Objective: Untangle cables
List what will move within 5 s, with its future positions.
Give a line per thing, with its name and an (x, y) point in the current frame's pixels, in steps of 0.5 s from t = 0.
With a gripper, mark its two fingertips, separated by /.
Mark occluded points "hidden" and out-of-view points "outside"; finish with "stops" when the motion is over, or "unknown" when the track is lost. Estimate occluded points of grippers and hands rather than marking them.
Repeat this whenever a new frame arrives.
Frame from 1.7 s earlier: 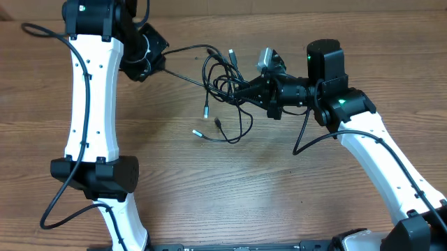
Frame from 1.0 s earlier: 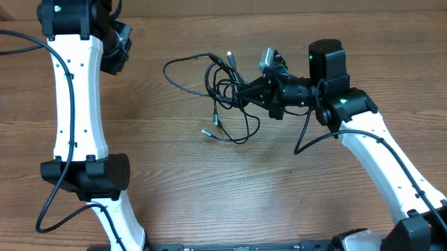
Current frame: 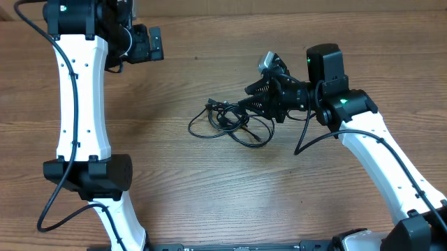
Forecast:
tangled black cables: (230, 122) (230, 122) (230, 122) (229, 123) (227, 123) (226, 122) (221, 119) (208, 115) (201, 111) (201, 104) (203, 102)
robot's left gripper: (126, 61)/(163, 54) (127, 61)/(164, 55) (127, 61)/(164, 55) (127, 61)/(164, 55) (127, 61)/(164, 55) (127, 61)/(164, 55) (127, 61)/(164, 55) (127, 61)/(164, 55) (127, 61)/(164, 55) (155, 67)/(188, 60) (165, 73)/(198, 74)
robot's right gripper: (241, 102)/(246, 92) (247, 102)/(260, 92) (240, 112)/(250, 105) (233, 113)/(241, 107) (232, 118)/(241, 111) (235, 117)/(239, 115) (231, 117)/(231, 117) (210, 97)/(210, 97) (207, 91)/(207, 91) (204, 79)/(204, 79) (202, 73)/(202, 73)

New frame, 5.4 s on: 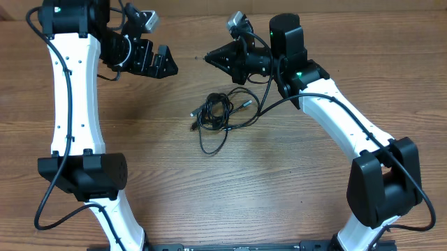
tangled black cables: (221, 114) (218, 108) (217, 106) (217, 106) (217, 106) (218, 107) (209, 99) (183, 75) (179, 94) (185, 102) (193, 105)
robot's left gripper: (148, 67)/(177, 71) (149, 73)/(177, 80) (158, 80)/(184, 86) (180, 101)/(208, 99) (179, 101)/(205, 94) (183, 109)/(210, 102) (194, 110)/(194, 110) (164, 56)/(164, 56) (165, 75)/(165, 75) (187, 78)/(187, 79) (189, 82)/(189, 82)
robot's right gripper: (208, 58)/(208, 58) (214, 62)/(229, 56) (217, 74)/(237, 73) (216, 73)/(237, 73) (230, 67)/(252, 71) (230, 67)/(252, 71) (231, 67)/(252, 71) (215, 70)/(230, 64) (213, 83)/(214, 67) (217, 89)/(212, 76) (214, 82)/(213, 71)

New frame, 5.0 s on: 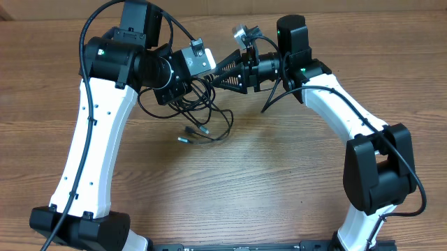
tangled black cables: (193, 105) (194, 99) (201, 97) (205, 94) (217, 93) (228, 91) (230, 89) (237, 86) (238, 84) (220, 90) (222, 96)
robot's left gripper: (189, 82)/(189, 82) (194, 79)/(194, 79) (206, 73)/(206, 73) (208, 64)/(210, 70) (200, 59)/(216, 92) (173, 69)/(199, 94) (194, 68)/(220, 88) (181, 65)/(207, 81) (183, 58)/(201, 79) (156, 49)/(173, 70) (186, 61)/(200, 84)
robot's right gripper: (214, 82)/(213, 71) (214, 79)/(214, 69) (215, 76)/(217, 65) (214, 73)/(214, 73) (216, 71)/(216, 71) (223, 67)/(223, 67) (226, 66)/(226, 66) (237, 65)/(237, 65) (239, 61)/(239, 61) (219, 68)/(219, 68) (216, 71)/(216, 71)

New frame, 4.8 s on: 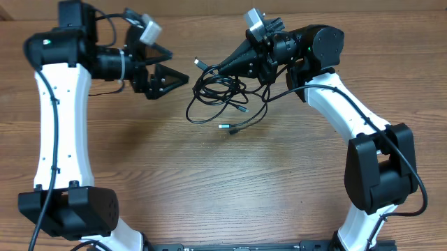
tangled black cables: (222, 95) (223, 98) (222, 96) (230, 98) (232, 98) (227, 91) (216, 74) (205, 57) (195, 45) (194, 55) (193, 66)
robot's left gripper: (173, 56)/(188, 78) (185, 60)/(201, 83) (191, 77)/(196, 84) (200, 79)/(209, 91) (218, 90)/(218, 91) (202, 81)/(202, 81) (188, 64)/(188, 64) (184, 26)/(184, 26) (186, 0)/(186, 0) outside (166, 15)/(166, 15)
robot's right gripper: (219, 68)/(219, 68) (214, 73)/(214, 73) (213, 70)/(213, 70) (215, 68)/(215, 68) (215, 64)/(215, 64) (219, 61)/(219, 61) (219, 66)/(219, 66) (218, 67)/(218, 67) (217, 74)/(217, 74) (222, 79)/(216, 71) (235, 62)/(232, 53)

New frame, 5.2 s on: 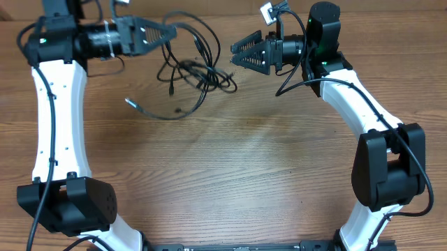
tangled black cables: (193, 70) (204, 78) (210, 82) (211, 83) (209, 82) (211, 89) (212, 91) (220, 90) (233, 85) (240, 76) (250, 64)
robot's left gripper: (175, 32)/(175, 32) (214, 47)/(214, 47) (207, 47)/(207, 47) (206, 51)/(206, 51) (202, 52)/(203, 52) (203, 63)/(203, 63) (207, 60)/(208, 60) (200, 62)/(213, 67) (195, 73)/(221, 80) (204, 70)/(231, 78) (200, 79)/(228, 79)
robot's right gripper: (234, 60)/(232, 48) (222, 62)/(221, 58) (221, 66)/(219, 56) (220, 59)/(220, 58) (220, 66)/(219, 54) (226, 59)/(226, 43) (215, 73)/(216, 68) (213, 69)/(213, 69) (223, 51)/(223, 51) (231, 46)/(231, 45) (249, 32)/(249, 32)

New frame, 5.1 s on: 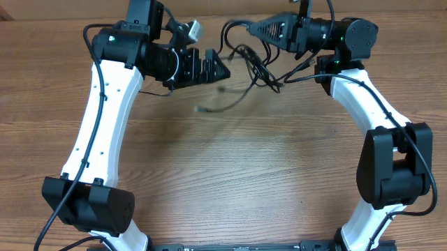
tangled black cables: (253, 61) (248, 38) (236, 42) (230, 46) (234, 53) (238, 56) (239, 55) (240, 57) (244, 60) (250, 62) (251, 63)
robot's left gripper: (202, 80)/(230, 73) (213, 78)/(238, 55) (211, 78)/(238, 60) (161, 99)/(181, 91) (142, 97)/(159, 87) (160, 99)/(183, 85) (195, 90)/(223, 73) (206, 68)/(236, 54) (218, 70)/(244, 59) (227, 75)/(256, 67) (225, 73)/(254, 68)
robot's right gripper: (250, 26)/(250, 26) (245, 4)/(245, 4) (233, 7)/(233, 7) (237, 5)/(237, 5) (239, 8)/(239, 8) (241, 5)/(241, 5) (242, 1)/(242, 1) (237, 5)/(237, 5) (235, 7)/(235, 7) (234, 7)/(234, 7) (231, 9)/(231, 9)

